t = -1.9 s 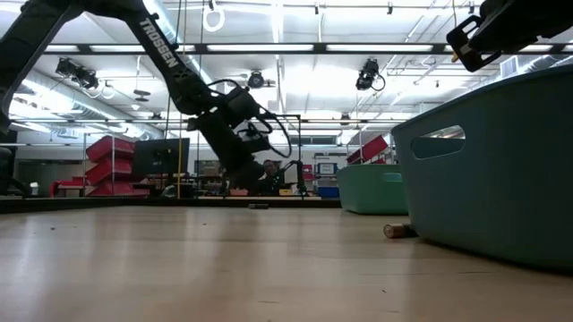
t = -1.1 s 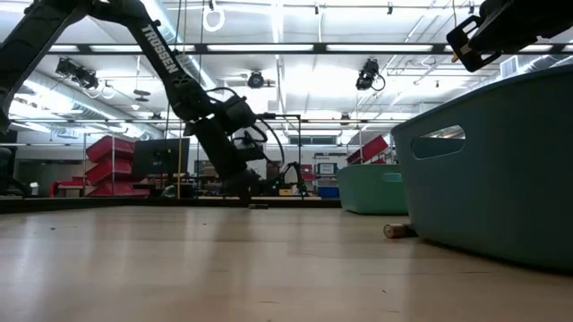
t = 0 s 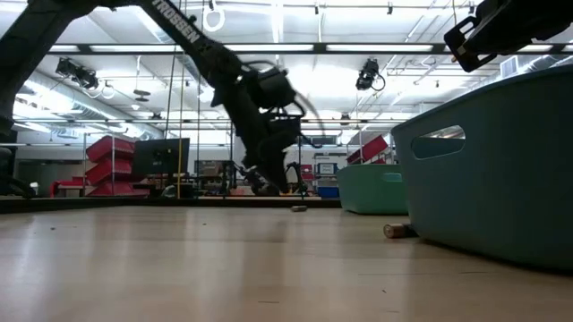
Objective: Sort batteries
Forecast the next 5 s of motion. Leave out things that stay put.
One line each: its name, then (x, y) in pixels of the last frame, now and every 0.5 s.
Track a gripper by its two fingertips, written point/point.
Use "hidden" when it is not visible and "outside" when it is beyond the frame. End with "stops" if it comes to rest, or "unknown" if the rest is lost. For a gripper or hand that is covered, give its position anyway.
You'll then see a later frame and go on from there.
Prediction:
black and copper battery: (299, 208) (326, 210) (342, 211) hidden hidden hidden (346, 211) (337, 208) (326, 190) (322, 128) (319, 67)
robot's left gripper: (284, 192)/(284, 192) (317, 184)/(319, 185) (331, 197)/(336, 197) (335, 194)/(348, 198) (338, 206)/(352, 212) (337, 213)/(344, 215) (335, 218)/(337, 218) (326, 210)/(327, 211) (325, 190)/(326, 190) (314, 104)/(315, 104) (301, 30)/(302, 29)
robot's right gripper: (473, 49)/(472, 49) (483, 44)/(482, 45) (489, 42)/(489, 42) (486, 38)/(486, 38) (486, 38)/(485, 38) (484, 39)/(483, 39) (487, 64)/(487, 64) (481, 49)/(481, 49) (464, 52)/(464, 52) (425, 39)/(425, 39) (422, 10)/(421, 11)

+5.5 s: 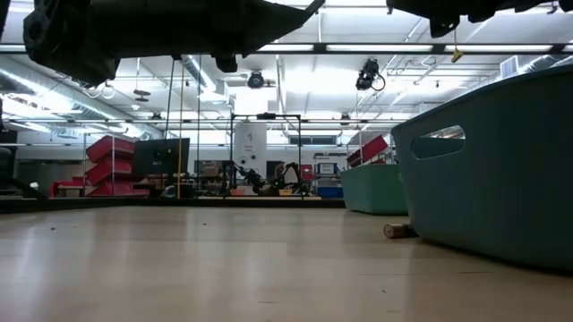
robot's left gripper: (302, 20)/(303, 19) (302, 20)/(303, 18) outside outside outside outside outside (326, 22)/(348, 18) (299, 5)/(323, 0) outside (260, 95)/(251, 71)
robot's right gripper: (390, 3)/(390, 3) outside outside outside outside outside outside outside outside outside outside

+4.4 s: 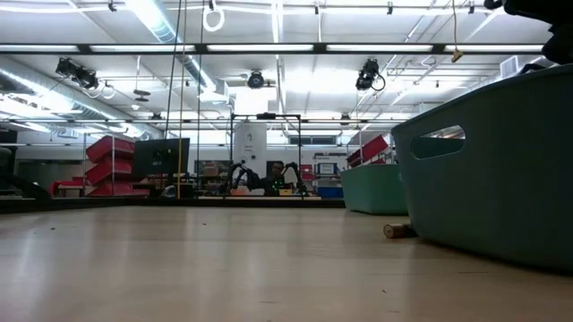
robot's left gripper: outside (259, 82)/(248, 54) (269, 117)/(269, 102) (301, 134)/(306, 127) (363, 141)/(363, 141) (404, 156)/(405, 156) (394, 160)/(394, 160) (352, 185)/(354, 187) (360, 192)/(381, 200) (374, 224)/(400, 233) (381, 240)/(400, 246)
robot's right gripper: outside outside outside outside/(555, 87) (490, 39)/(479, 48) (474, 39)/(473, 40) (460, 37)/(460, 37) (451, 43)/(451, 43) stops

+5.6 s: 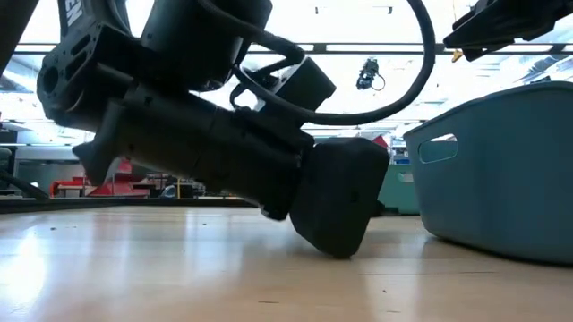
black and copper battery: (384, 212) (353, 212) stops
robot's left gripper: (372, 207)/(375, 208) (306, 117)/(308, 117) (328, 20)/(329, 20) outside outside outside outside outside outside (336, 2)/outside (309, 56)/(320, 62)
robot's right gripper: (450, 44)/(450, 44) outside outside outside outside outside outside outside outside outside (388, 22)/(385, 24)

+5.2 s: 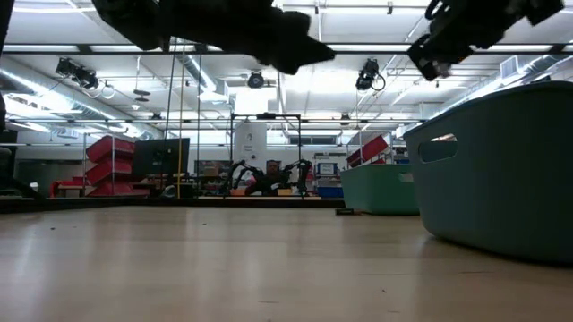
black and copper battery: (348, 212) (348, 212) (348, 212) (348, 212) (348, 212) (348, 212) (348, 212) (348, 212) (336, 211) (320, 210) hidden
robot's left gripper: (322, 53)/(332, 56) (320, 129)/(324, 129) (322, 121)/(329, 121) (350, 151)/(360, 150) (335, 187)/(344, 191) (338, 202)/(345, 205) (340, 222)/(347, 225) (336, 230)/(337, 230) (331, 217)/(331, 217) (318, 197)/(318, 198) (328, 156)/(328, 156)
robot's right gripper: (425, 48)/(422, 51) outside outside/(569, 95) (479, 42)/(469, 48) (476, 38)/(465, 43) (473, 42)/(462, 47) (467, 46)/(457, 50) (468, 59)/(458, 63) (465, 56)/(456, 60) (462, 51)/(452, 55) (450, 32)/(441, 36)

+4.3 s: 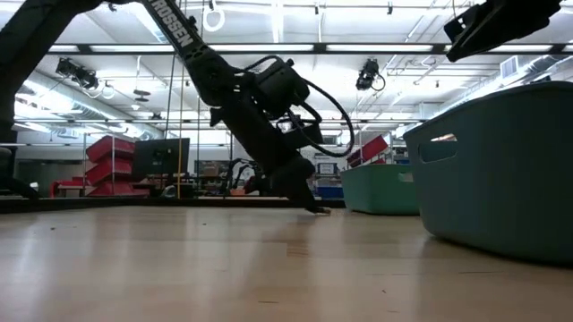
black and copper battery: (320, 210) hidden hidden hidden (456, 22) (468, 80) (473, 74) hidden hidden hidden hidden
robot's left gripper: (315, 208)/(315, 209) (323, 182)/(323, 182) (360, 74)/(360, 73) outside (450, 16)/(451, 14) (450, 82)/(451, 82) (452, 75)/(458, 71) (449, 80)/(459, 73) (460, 25)/(476, 12) (352, 30)/(357, 29) (275, 32)/(277, 34)
robot's right gripper: (464, 54)/(454, 58) (459, 46)/(449, 50) (439, 9)/(430, 13) outside outside outside outside/(448, 4) outside/(448, 5) (434, 39)/(430, 43) (435, 103)/(438, 105) (436, 136)/(440, 136)

